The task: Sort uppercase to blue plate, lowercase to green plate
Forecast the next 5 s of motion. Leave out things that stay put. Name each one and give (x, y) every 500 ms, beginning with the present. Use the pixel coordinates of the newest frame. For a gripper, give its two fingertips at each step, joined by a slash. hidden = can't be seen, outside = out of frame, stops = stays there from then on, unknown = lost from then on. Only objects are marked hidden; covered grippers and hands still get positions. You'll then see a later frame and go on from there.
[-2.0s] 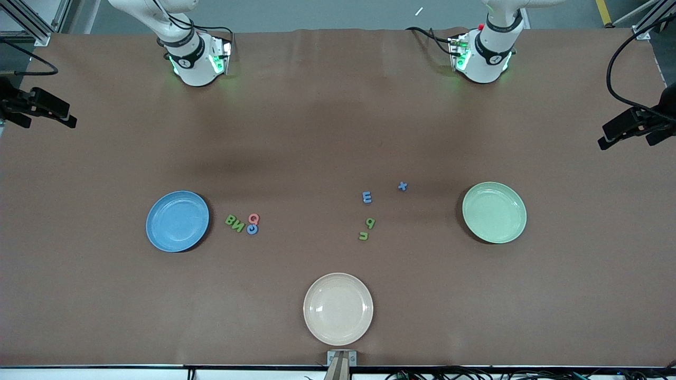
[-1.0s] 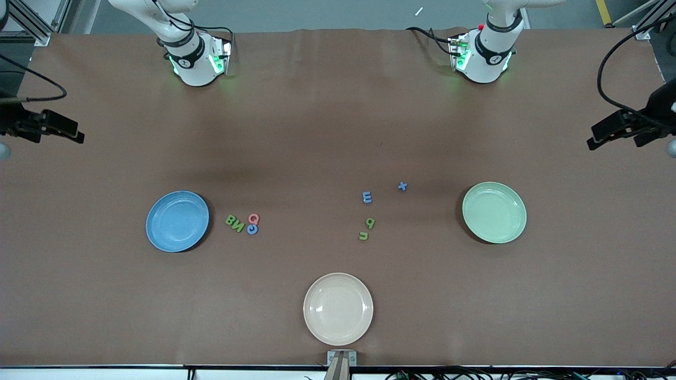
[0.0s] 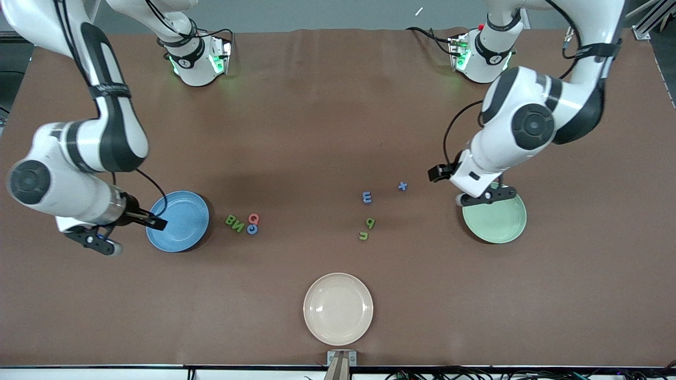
green letter B: (230, 220) (230, 220) (230, 220) (230, 220) (230, 220) (230, 220) (233, 218) (237, 211) (238, 199) hidden hidden
green letter N: (239, 226) (239, 226) (239, 226) (239, 226) (239, 226) (239, 226) (239, 224) (242, 216) (244, 203) (246, 199) (248, 199)
robot's left gripper: (436, 179)/(468, 174) (408, 181)/(437, 175) (399, 186)/(425, 179) (393, 188)/(417, 180) (391, 186)/(411, 180) (393, 189)/(411, 183) (395, 190)/(405, 186) (397, 191)/(406, 188) (424, 198)/(434, 195) (479, 203)/(489, 201) (502, 200)/(512, 200)
robot's right gripper: (141, 215)/(164, 224) (179, 231)/(193, 240) (202, 235)/(214, 244) (207, 238)/(218, 246) (213, 235)/(224, 243) (217, 231)/(228, 238) (227, 225)/(238, 233) (229, 214)/(240, 222) (229, 201)/(240, 209) (241, 190)/(253, 199) (243, 189)/(264, 198)

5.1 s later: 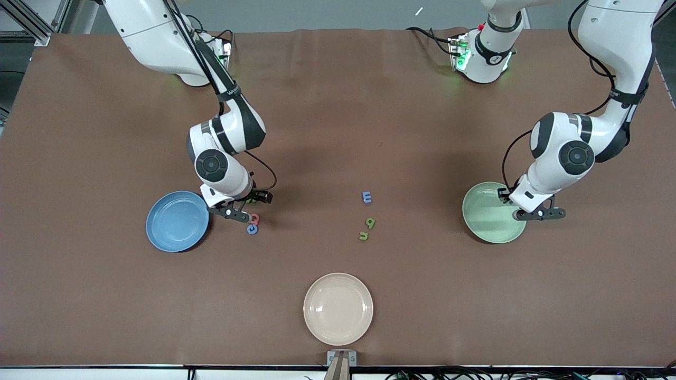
green letter N: (249, 201) hidden hidden hidden hidden (245, 202) hidden hidden (192, 218) stops
robot's left gripper: (505, 201)/(516, 200) (504, 206)/(514, 206) (502, 206)/(515, 206) (485, 212)/(513, 212) (440, 210)/(467, 206) (383, 199)/(409, 193) (363, 200)/(388, 192) (354, 200)/(379, 194) (360, 201)/(371, 198) (364, 203)/(371, 201) (389, 206)/(397, 204)
robot's right gripper: (244, 193)/(266, 199) (246, 203)/(267, 203) (245, 202)/(265, 202) (244, 199)/(263, 199) (246, 197)/(255, 197) (239, 197)/(249, 197) (189, 210)/(199, 209) (186, 217)/(195, 216) (180, 215)/(200, 213) (198, 202)/(223, 214) (201, 200)/(224, 213)

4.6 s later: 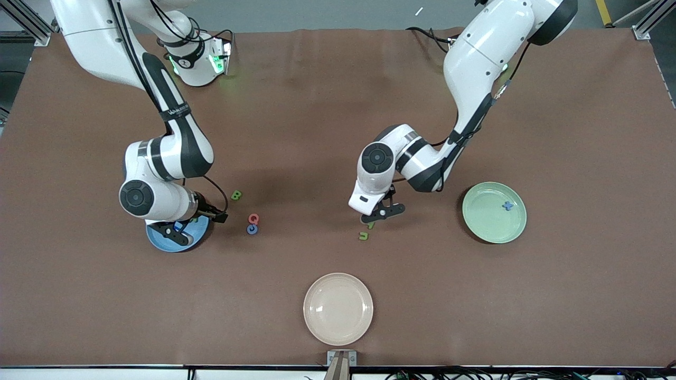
robot's left gripper: (368, 204)/(375, 202) (402, 206)/(410, 204) (452, 205)/(460, 203) (481, 208)/(489, 207) (491, 208)/(499, 208) (491, 209)/(499, 208) (476, 212)/(502, 212) (435, 211)/(465, 210) (383, 212)/(412, 215) (369, 217)/(397, 225) (361, 218)/(386, 226)
robot's right gripper: (199, 201)/(224, 214) (203, 196)/(225, 209) (219, 192)/(235, 202) (222, 195)/(236, 204) (224, 196)/(237, 205) (229, 193)/(242, 202) (234, 195)/(241, 199) (234, 193)/(240, 197) (219, 193)/(226, 197) (178, 201)/(185, 204) (186, 204)/(193, 206)

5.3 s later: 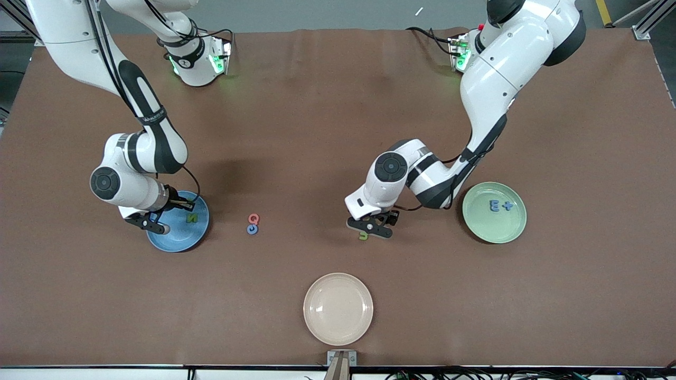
robot's left gripper: (358, 216)/(381, 223) (359, 215)/(376, 220) (360, 216)/(374, 220) (360, 218)/(374, 222) (363, 220)/(373, 223) (365, 222)/(372, 224) (372, 229)/(380, 231) (407, 223)/(415, 226) (453, 208)/(461, 210) (477, 204)/(486, 207) (480, 199)/(487, 202)
robot's right gripper: (186, 204)/(193, 206) (180, 201)/(201, 209) (212, 203)/(239, 211) (236, 221)/(262, 226) (239, 228)/(264, 232) (244, 229)/(261, 231) (248, 230)/(257, 232) (241, 228)/(250, 229) (188, 228)/(199, 228) (173, 216)/(183, 215) (168, 214)/(177, 212)

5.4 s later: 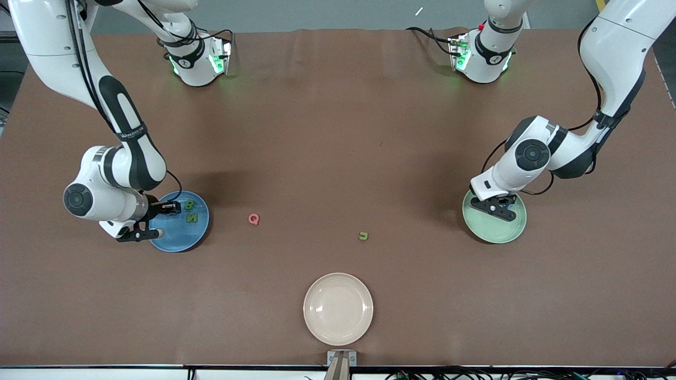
red letter Q: (253, 218) (253, 218) (253, 218) hidden hidden hidden hidden hidden hidden hidden (174, 228)
robot's left gripper: (480, 198)/(488, 201) (472, 197)/(494, 205) (439, 208)/(469, 215) (387, 222)/(417, 224) (358, 229)/(386, 229) (352, 240)/(379, 240) (355, 240)/(373, 241) (356, 240)/(371, 241) (360, 241)/(368, 241) (366, 242)/(370, 242) (360, 238)/(370, 238)
robot's right gripper: (167, 212)/(180, 210) (160, 212)/(187, 211) (209, 217)/(236, 219) (235, 225)/(261, 226) (240, 220)/(265, 221) (249, 219)/(265, 220) (250, 218)/(261, 218) (207, 219)/(218, 218) (166, 226)/(177, 224) stops

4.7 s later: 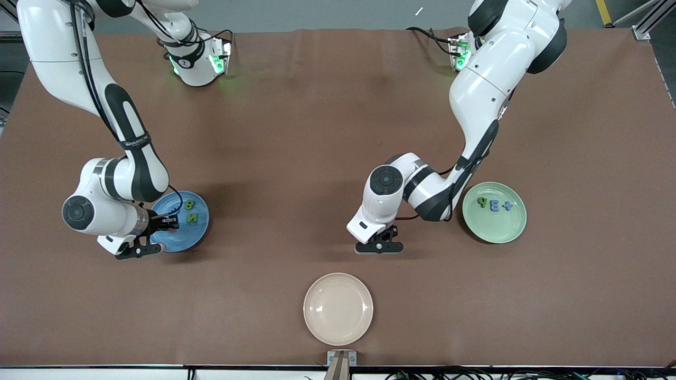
robot's left gripper: (369, 242)/(374, 242) (355, 234)/(366, 234) (355, 230)/(368, 230) (356, 229)/(369, 228) (357, 229)/(369, 228) (359, 229)/(367, 229) (366, 235)/(374, 235) (431, 222)/(439, 223) (486, 216)/(494, 218) (494, 222)/(502, 225) (494, 222)/(508, 227)
robot's right gripper: (167, 228)/(177, 226) (169, 229)/(180, 227) (158, 228)/(185, 225) (124, 211)/(154, 210) (72, 183)/(108, 183) (45, 168)/(85, 169) (38, 169)/(78, 170) (20, 168)/(60, 171) (33, 164)/(72, 165) (34, 157)/(74, 158) (33, 144)/(76, 143)

